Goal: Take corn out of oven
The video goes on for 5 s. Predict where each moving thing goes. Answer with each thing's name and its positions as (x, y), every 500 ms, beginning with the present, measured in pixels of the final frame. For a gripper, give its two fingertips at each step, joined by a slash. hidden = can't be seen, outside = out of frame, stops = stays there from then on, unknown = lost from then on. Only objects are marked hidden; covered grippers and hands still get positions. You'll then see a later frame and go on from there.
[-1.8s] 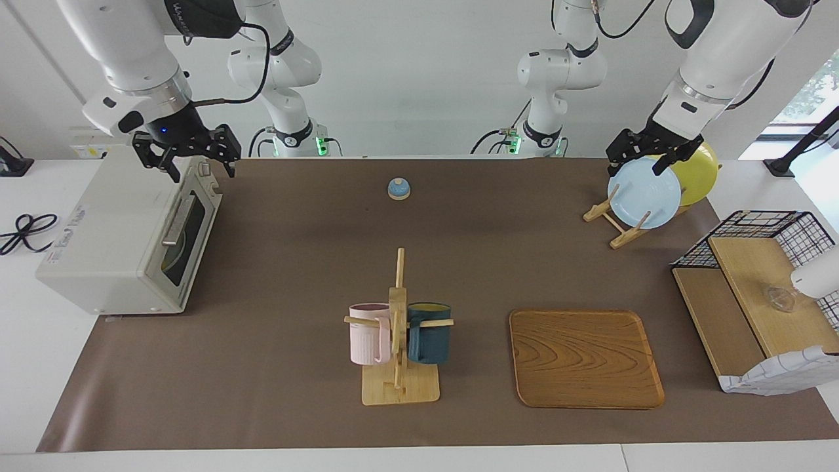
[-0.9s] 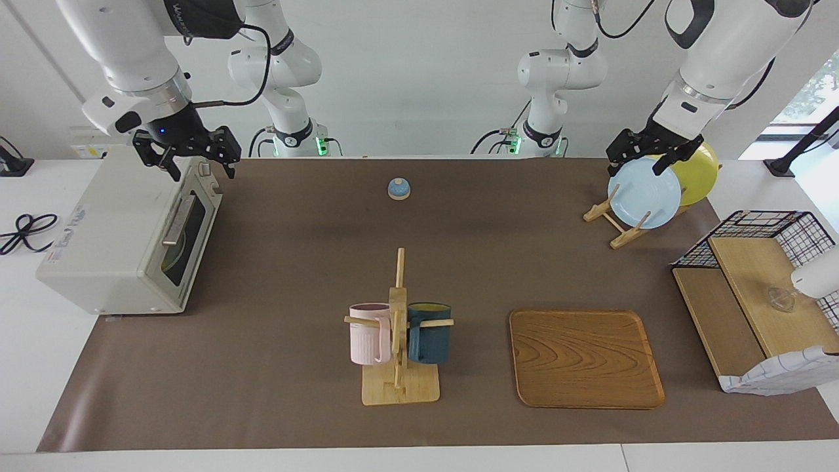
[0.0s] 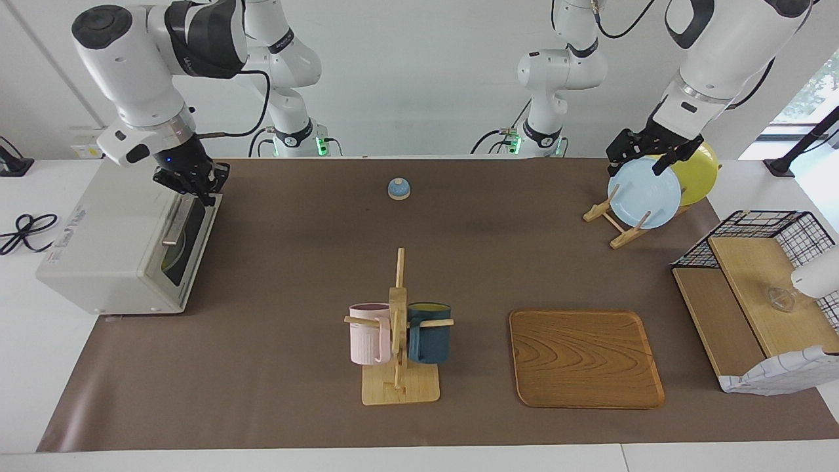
toaster oven door: (185, 244) (185, 244) (185, 244) (185, 244) (188, 243) (201, 245) (225, 253) stops
yellow corn cob: hidden hidden hidden hidden hidden (164, 249) (176, 246) stops
robot's right gripper: (202, 206)/(203, 206) (185, 209)/(186, 209) (177, 214)/(178, 214) (179, 216)/(179, 216) (192, 219)/(192, 219) (234, 235)/(234, 235) (258, 254)/(258, 254) (265, 265)/(266, 265) (268, 266)/(269, 266) (268, 257)/(269, 257) (220, 238)/(252, 237)

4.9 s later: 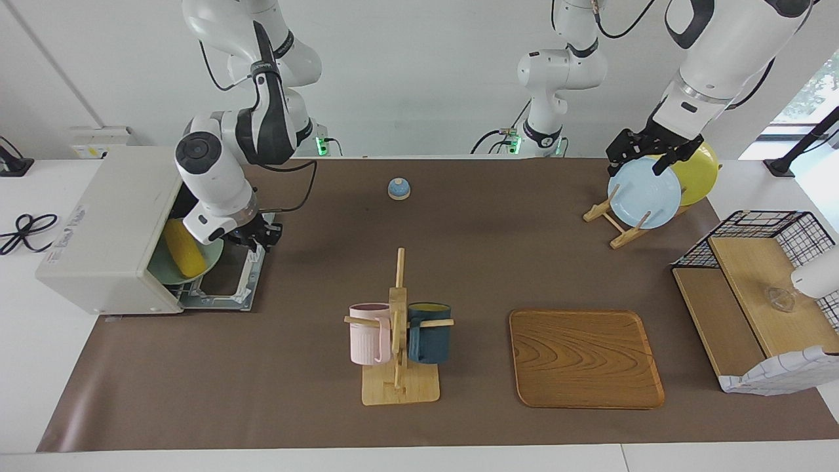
green plate: (182, 250) (182, 250) (182, 250) (182, 251) (183, 253) (225, 251) (313, 237) (374, 240) (392, 254) stops
yellow corn cob: (182, 248) (182, 248) (182, 248) (182, 249) (182, 252) (225, 249) (310, 237) (374, 240) (389, 254) stops
robot's left gripper: (616, 171)/(658, 170) (616, 171)/(658, 170) (616, 171)/(658, 170) (614, 171)/(656, 170) (613, 171)/(655, 170) (613, 171)/(655, 170) (613, 171)/(655, 170) (613, 171)/(655, 170) (614, 172)/(656, 171) (607, 174)/(649, 172) (531, 182)/(572, 183)
robot's right gripper: (227, 239)/(255, 238) (204, 239)/(228, 237) (213, 247)/(233, 245) (221, 248)/(224, 248) (224, 244)/(225, 244) (281, 235)/(282, 235) (355, 230)/(356, 230) (424, 249)/(425, 249) (422, 257)/(432, 259) (391, 255)/(408, 258) (326, 250)/(326, 250)

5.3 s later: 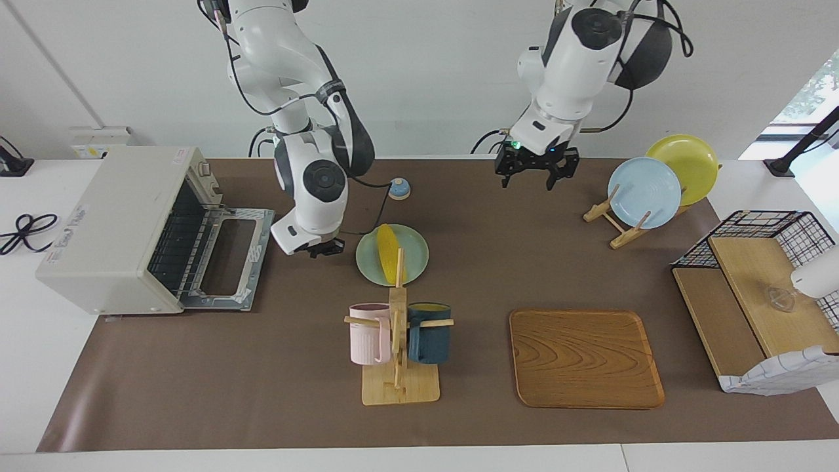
toaster oven door: (228, 258) (228, 258) (228, 258) (224, 254) (204, 245) (188, 243) stops
yellow corn cob: (389, 254) (389, 254) (389, 254) (391, 254) (392, 254) (392, 254) (393, 254) (396, 254) (405, 253) (497, 277) (566, 313)
robot's left gripper: (463, 191)/(502, 192) (403, 213)/(440, 213) (375, 233)/(410, 233) (389, 262)/(425, 261) (377, 263)/(413, 264) (374, 270)/(409, 270) (377, 270)/(411, 269) (388, 270)/(408, 269) (414, 269)/(435, 267) (504, 298)/(526, 294) (574, 349)/(596, 346)
robot's right gripper: (295, 259)/(296, 259) (279, 263)/(280, 263) (265, 264)/(266, 264) (263, 260)/(263, 260) (223, 231)/(224, 231) (183, 220)/(184, 220) (185, 206)/(186, 206) (190, 187)/(194, 186) (190, 185)/(206, 183) (181, 184)/(229, 176) (190, 181)/(239, 175)

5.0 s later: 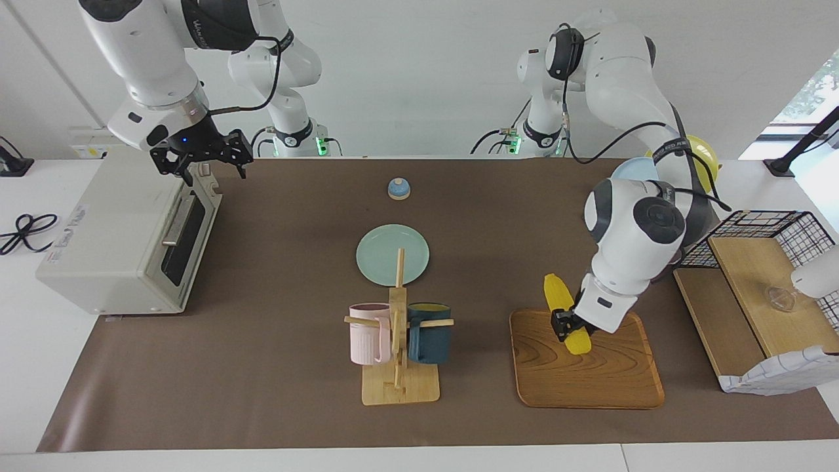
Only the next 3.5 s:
yellow corn cob: (566, 313) (576, 332) (579, 351) stops
robot's left gripper: (574, 349)/(596, 346) (590, 366)/(613, 364) (577, 374)/(599, 373) (571, 370)/(608, 368) (601, 315)/(643, 312) (619, 206)/(663, 204) (612, 158)/(654, 154) (618, 161)/(660, 157)

